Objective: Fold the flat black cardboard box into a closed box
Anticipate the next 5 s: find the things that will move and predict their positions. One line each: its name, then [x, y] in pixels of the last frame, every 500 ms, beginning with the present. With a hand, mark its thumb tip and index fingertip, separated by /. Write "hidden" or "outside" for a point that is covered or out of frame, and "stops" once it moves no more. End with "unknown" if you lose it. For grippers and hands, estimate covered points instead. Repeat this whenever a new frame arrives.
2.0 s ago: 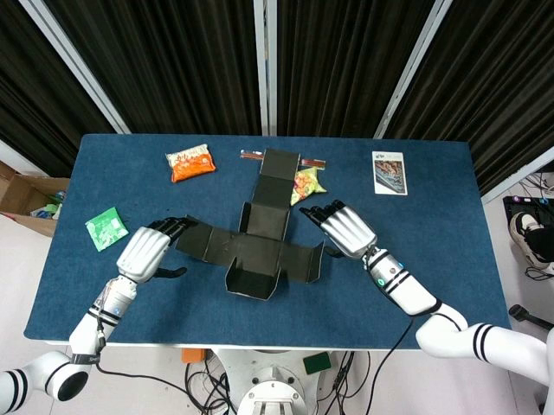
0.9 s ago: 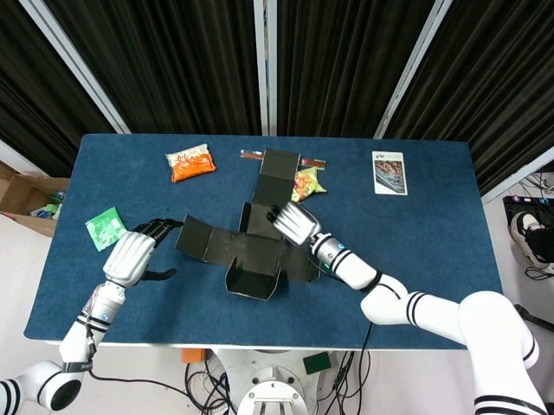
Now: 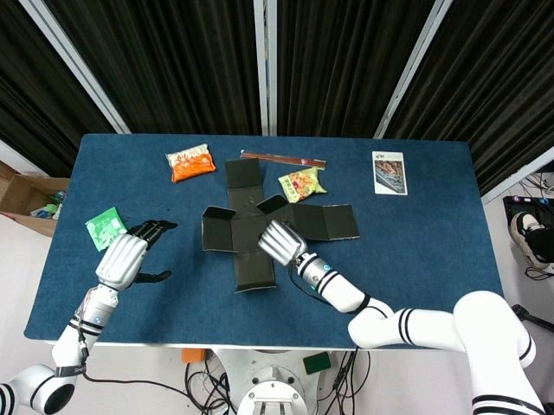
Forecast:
black cardboard box: [267, 225] [268, 225] [268, 225] [268, 225] [267, 227] [266, 229] [264, 231] [259, 230] [253, 235] [251, 237] [247, 241]
left robot hand: [171, 272]/[178, 225] [169, 275]/[177, 228] [169, 276]/[176, 229] [166, 277]/[173, 230] [159, 277]/[171, 227] [173, 258]/[182, 205] [200, 260]/[215, 207] [222, 266]/[223, 214] [232, 270]/[230, 218] [234, 274]/[234, 222] [235, 273]/[233, 228]
right robot hand: [269, 252]/[261, 235] [289, 251]/[273, 216] [314, 252]/[305, 203] [311, 248]/[300, 201] [310, 245]/[300, 205] [309, 245]/[298, 205] [306, 243]/[293, 204] [284, 236]/[270, 203] [266, 237]/[250, 210] [256, 240]/[238, 215] [249, 241]/[226, 215]

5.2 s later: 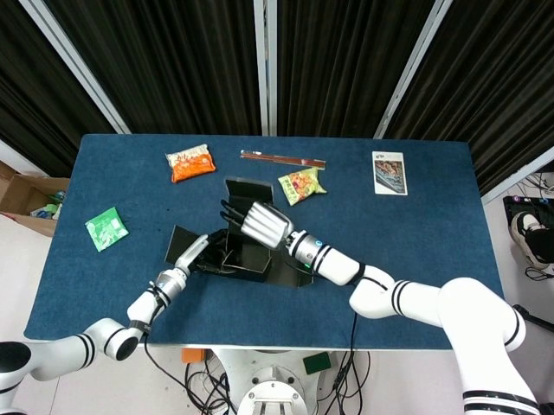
black cardboard box: [245, 244] [238, 229] [225, 214] [214, 196] [221, 204] [224, 215] [227, 220] [231, 232] [234, 240] stops
left robot hand: [235, 271]/[231, 230] [231, 264]/[221, 226] [216, 242]/[204, 211] [205, 222]/[191, 197] [211, 232]/[200, 204] [215, 242]/[207, 213] [225, 252]/[214, 216] [229, 270]/[220, 230] [231, 285]/[224, 243] [226, 285]/[223, 243] [226, 286]/[223, 243]
right robot hand: [247, 241]/[220, 214] [264, 236]/[238, 200] [312, 221]/[295, 173] [320, 234]/[311, 177] [289, 227]/[264, 169] [265, 227]/[244, 177] [258, 242]/[226, 204] [258, 261]/[233, 236] [258, 277]/[242, 258] [256, 279]/[240, 262] [257, 282]/[242, 265]

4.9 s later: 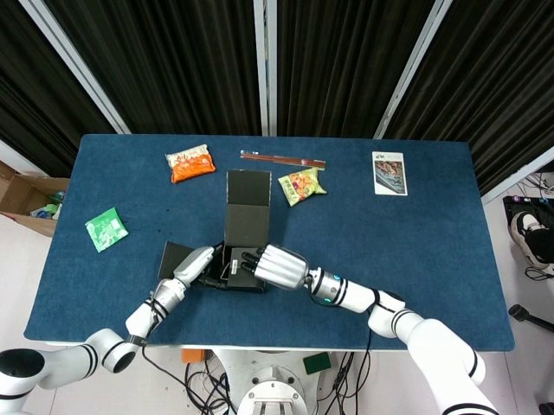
black cardboard box: [235, 241] [235, 242] [235, 241] [235, 241] [235, 241] [236, 241] [234, 240] [233, 239] [233, 239] [232, 232] [230, 221]
left robot hand: [226, 286]/[223, 244] [227, 286]/[224, 242] [227, 286]/[225, 241] [226, 286]/[224, 243] [226, 286]/[224, 242] [227, 286]/[225, 240] [227, 284]/[224, 241] [227, 282]/[223, 241] [226, 281]/[223, 240] [228, 274]/[221, 235] [232, 264]/[218, 226]
right robot hand: [257, 281]/[241, 265] [259, 284]/[243, 267] [257, 283]/[241, 265] [257, 283]/[240, 265] [257, 288]/[237, 273] [258, 287]/[238, 271] [260, 286]/[244, 272] [262, 286]/[248, 271] [262, 286]/[250, 271] [270, 278]/[255, 251] [283, 265]/[265, 217]

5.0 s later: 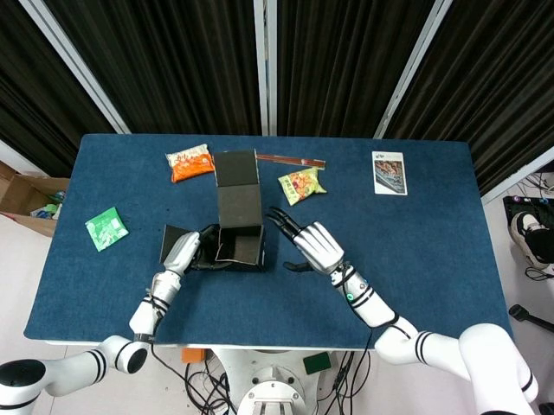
black cardboard box: [229, 220] [223, 209] [223, 205] [226, 199] [242, 177] [262, 157] [268, 176] [267, 189] [265, 195] [260, 199] [255, 208]
left robot hand: [232, 263]/[218, 226] [230, 251]/[214, 215] [231, 248]/[213, 212] [227, 247]/[209, 207] [218, 250]/[204, 205] [214, 266]/[214, 234] [221, 254]/[228, 221] [232, 248]/[241, 211] [239, 252]/[251, 216] [239, 258]/[250, 222] [232, 269]/[246, 235]
right robot hand: [284, 264]/[266, 215] [281, 260]/[286, 208] [257, 256]/[264, 205] [247, 247]/[259, 200] [256, 228]/[275, 184] [272, 209]/[300, 169] [280, 229]/[304, 186] [274, 249]/[292, 204] [273, 255]/[290, 209] [272, 256]/[287, 210] [272, 258]/[281, 214]

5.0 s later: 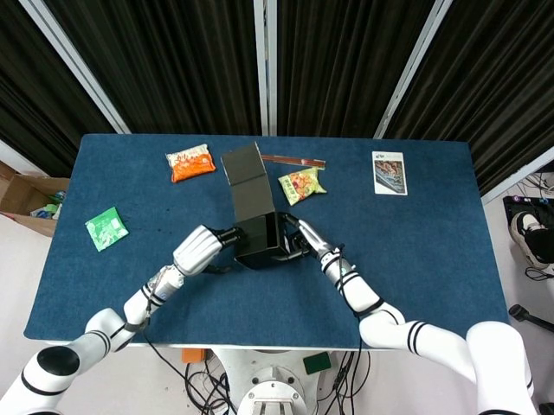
black cardboard box: [255, 208] [261, 210] [263, 214] [261, 214] [258, 213] [260, 209] [261, 205] [258, 202] [248, 199] [250, 204] [250, 205]
left robot hand: [232, 268]/[246, 234] [238, 276]/[254, 241] [242, 277]/[258, 253] [243, 275]/[260, 257] [243, 273]/[259, 256] [240, 271]/[254, 252] [233, 271]/[249, 248] [232, 269]/[245, 231] [225, 263]/[230, 211] [220, 264]/[215, 209] [219, 271]/[216, 217]
right robot hand: [272, 258]/[280, 214] [280, 265]/[286, 220] [283, 268]/[288, 222] [282, 269]/[287, 223] [280, 268]/[284, 221] [280, 266]/[286, 218] [278, 263]/[286, 216] [275, 259]/[282, 212] [271, 256]/[278, 207] [295, 262]/[296, 207] [329, 249]/[334, 185]

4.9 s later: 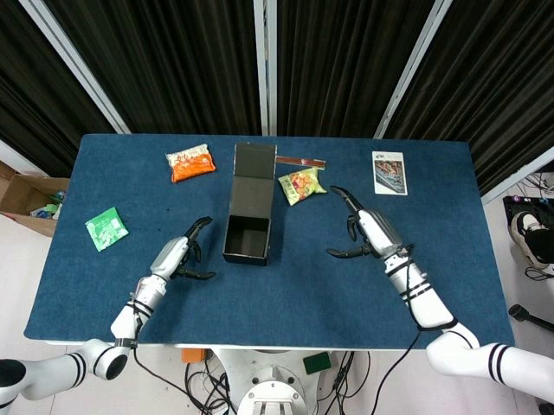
black cardboard box: [250, 205] [250, 205] [251, 203] [259, 203] [275, 217] [256, 247] [244, 242] [245, 245] [248, 244] [249, 236] [248, 232]
left robot hand: [216, 273]/[213, 219] [232, 262]/[228, 212] [237, 259]/[231, 213] [244, 262]/[235, 216] [251, 278]/[250, 227] [234, 267]/[235, 219] [221, 264]/[231, 210] [217, 269]/[216, 214] [203, 268]/[200, 212] stops
right robot hand: [326, 250]/[331, 187] [341, 245]/[350, 179] [343, 252]/[351, 190] [328, 238]/[342, 187] [293, 213]/[300, 169] [254, 239]/[258, 181] [258, 240]/[260, 183] [259, 247]/[254, 192] [262, 254]/[247, 211] [262, 250]/[248, 223] [260, 248]/[249, 227]

